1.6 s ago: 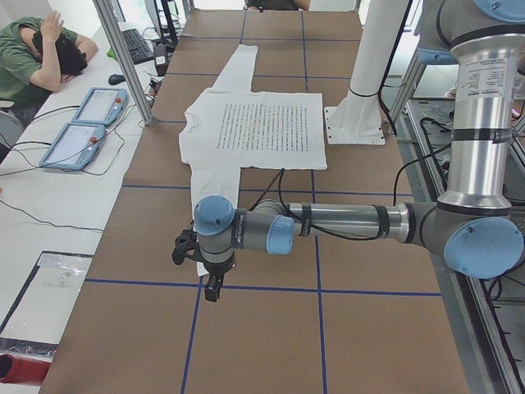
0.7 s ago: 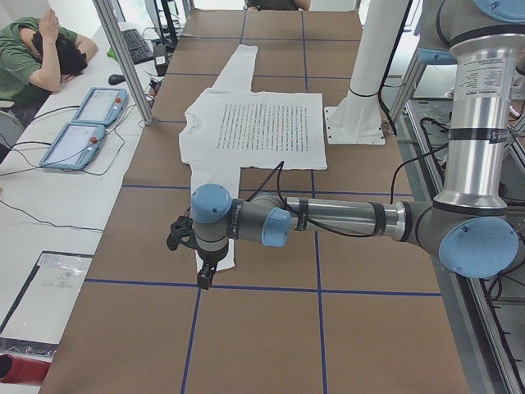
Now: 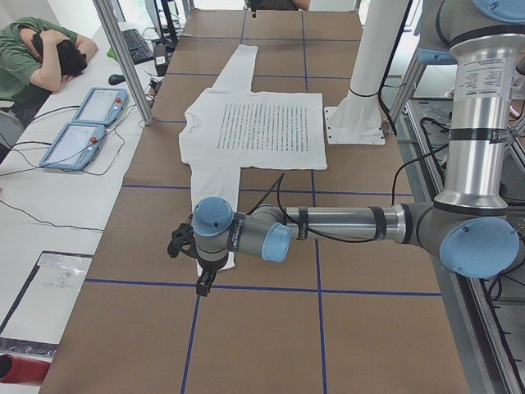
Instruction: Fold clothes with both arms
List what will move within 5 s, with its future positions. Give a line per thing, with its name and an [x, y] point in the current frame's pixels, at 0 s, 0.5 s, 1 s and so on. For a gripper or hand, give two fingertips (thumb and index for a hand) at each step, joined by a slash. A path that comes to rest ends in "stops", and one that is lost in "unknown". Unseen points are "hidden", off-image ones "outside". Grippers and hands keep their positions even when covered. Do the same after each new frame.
person's right hand: [63, 40]/[70, 40] [63, 38]/[69, 36] [62, 35]/[68, 32] [59, 28]/[59, 22] [62, 39]/[69, 39] [61, 38]/[67, 38] [61, 38]/[66, 37] stops
robot's right gripper: [255, 18]/[256, 11] [251, 28]/[251, 22] [248, 36]/[248, 29] [246, 43]/[246, 36] [247, 47]/[246, 40] [247, 48]/[246, 40] [247, 48]/[246, 41] [248, 49]/[247, 42] [248, 49]/[247, 45] [247, 48]/[247, 46] [244, 45]/[244, 45]

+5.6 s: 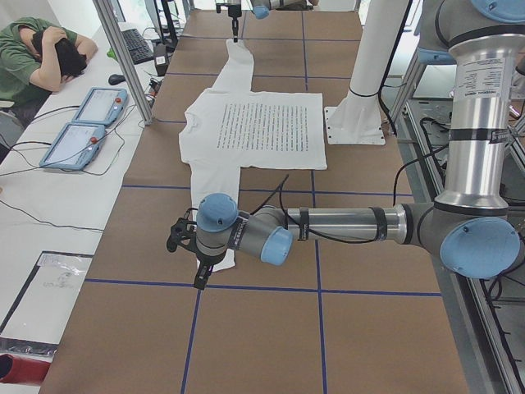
robot's left gripper: [203, 283]/[214, 255] [203, 283]/[214, 255] [203, 283]/[214, 256] [203, 283]/[214, 256] [203, 284]/[214, 256] [203, 285]/[214, 257] [203, 285]/[214, 257] [208, 283]/[216, 256] [221, 272]/[223, 248] [223, 272]/[224, 249] [218, 276]/[219, 253]
robot's right gripper: [237, 43]/[237, 43] [229, 59]/[229, 59] [224, 73]/[224, 73] [230, 94]/[230, 93] [230, 120]/[230, 120] [237, 142]/[237, 141] [234, 143]/[234, 136] [231, 121]/[234, 112] [233, 94]/[235, 83] [234, 69]/[234, 58] [235, 65]/[235, 55]

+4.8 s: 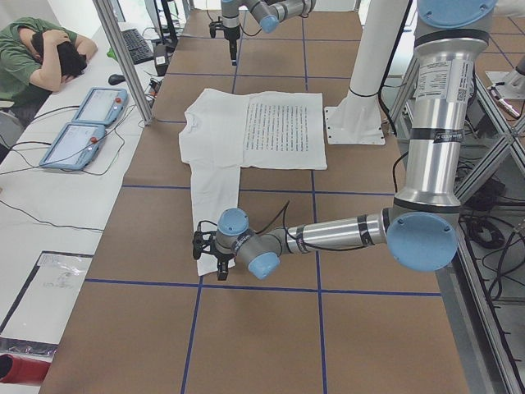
white long-sleeved printed shirt: [244, 145] [244, 145] [244, 145] [244, 145] [244, 145] [244, 144] [244, 144] [246, 139] [248, 135] [250, 126] [251, 128]
robot's left gripper: [220, 275]/[221, 252] [216, 275]/[217, 254] [216, 275]/[216, 255] [216, 273]/[217, 257] [216, 272]/[217, 259] [215, 261]/[216, 259] [213, 242]/[213, 241] [206, 190]/[206, 190] [213, 119]/[213, 119] [225, 70]/[225, 70] [233, 71]/[233, 71]
robot's right gripper: [235, 66]/[235, 56] [235, 65]/[235, 55] [235, 64]/[235, 54] [235, 64]/[235, 54] [235, 64]/[235, 54] [236, 64]/[235, 54] [239, 62]/[238, 52] [247, 56]/[247, 47] [249, 46]/[249, 37] [250, 42]/[250, 33] [250, 42]/[250, 33]

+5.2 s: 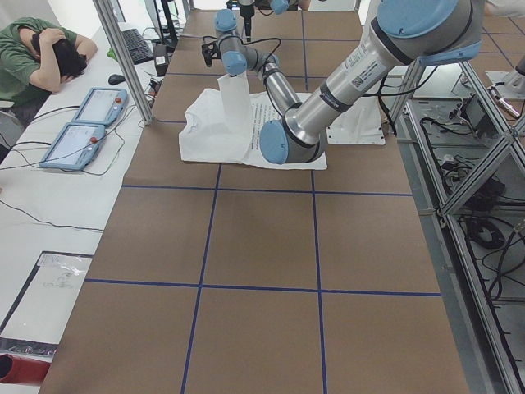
robot's left gripper: [232, 76]/[232, 75] [240, 85]/[240, 85] [253, 89]/[253, 89] [259, 91]/[258, 89] [258, 100]/[256, 84] [255, 118]/[254, 102] [266, 132]/[267, 114] [273, 142]/[272, 124] stops
robot's right gripper: [250, 42]/[250, 33] [249, 42]/[249, 33] [249, 43]/[249, 33] [249, 43]/[249, 34] [249, 43]/[249, 35] [255, 53]/[257, 45] [276, 67]/[278, 59] [301, 87]/[303, 78] [314, 92]/[315, 83] [317, 96]/[318, 87] [317, 97]/[318, 89]

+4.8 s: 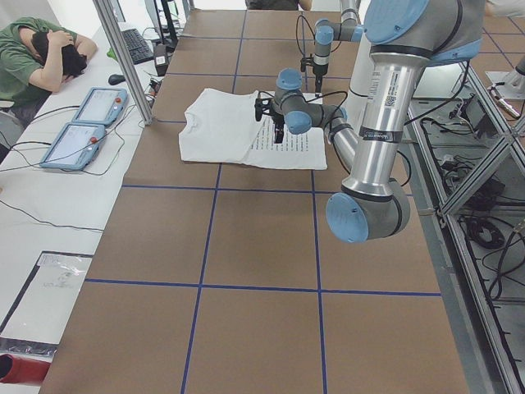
person's right hand: [66, 41]/[73, 41] [65, 40]/[71, 38] [62, 39]/[69, 38] [60, 38]/[66, 38] [59, 37]/[65, 37] [58, 37]/[64, 37] [58, 37]/[64, 37] [58, 37]/[64, 38] [58, 35]/[64, 35] stops
robot's left gripper: [276, 143]/[276, 125] [276, 143]/[276, 125] [276, 142]/[276, 125] [276, 142]/[276, 123] [277, 141]/[277, 123] [277, 142]/[277, 124] [284, 149]/[282, 132] [310, 165]/[306, 149] [324, 167]/[319, 154] [325, 169]/[321, 157] [325, 171]/[321, 161]

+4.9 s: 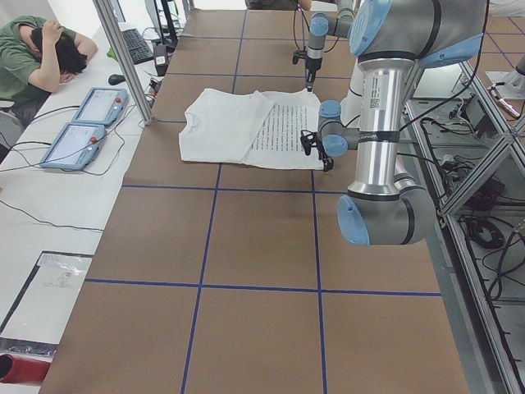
white long-sleeved printed shirt: [253, 129] [252, 129] [252, 128] [252, 128] [259, 126] [266, 124] [271, 122] [268, 123] [259, 125] [251, 127] [244, 128]
person's right hand: [58, 31]/[63, 28] [57, 47]/[62, 46] [57, 64]/[61, 64] [56, 80]/[60, 82] [55, 78]/[60, 80] [55, 76]/[60, 78] [55, 75]/[61, 78] [56, 77]/[60, 80] [52, 76]/[56, 80] [48, 75]/[53, 80] [44, 74]/[50, 80]
person's left hand: [66, 74]/[61, 80] [62, 75]/[60, 80] [58, 76]/[60, 80] [54, 77]/[60, 80] [56, 75]/[62, 77] [58, 73]/[65, 74] [58, 72]/[65, 74] [53, 75]/[59, 79] [49, 75]/[56, 80] [45, 74]/[52, 81] [42, 73]/[49, 81]
robot's left gripper: [325, 171]/[321, 160] [325, 170]/[321, 161] [324, 168]/[322, 163] [323, 161]/[323, 161] [327, 147]/[327, 147] [335, 133]/[335, 133] [348, 127]/[348, 127] [331, 122]/[331, 122] [294, 128]/[294, 127] [270, 128]/[270, 128] [242, 134]/[241, 133]
robot's right gripper: [310, 92]/[310, 91] [309, 91]/[309, 91] [308, 91]/[308, 90] [307, 90]/[307, 90] [310, 80]/[310, 79] [321, 66]/[321, 66] [329, 58]/[329, 58] [314, 56]/[314, 56] [279, 59]/[279, 59] [253, 58]/[253, 58] [235, 64]/[235, 64]

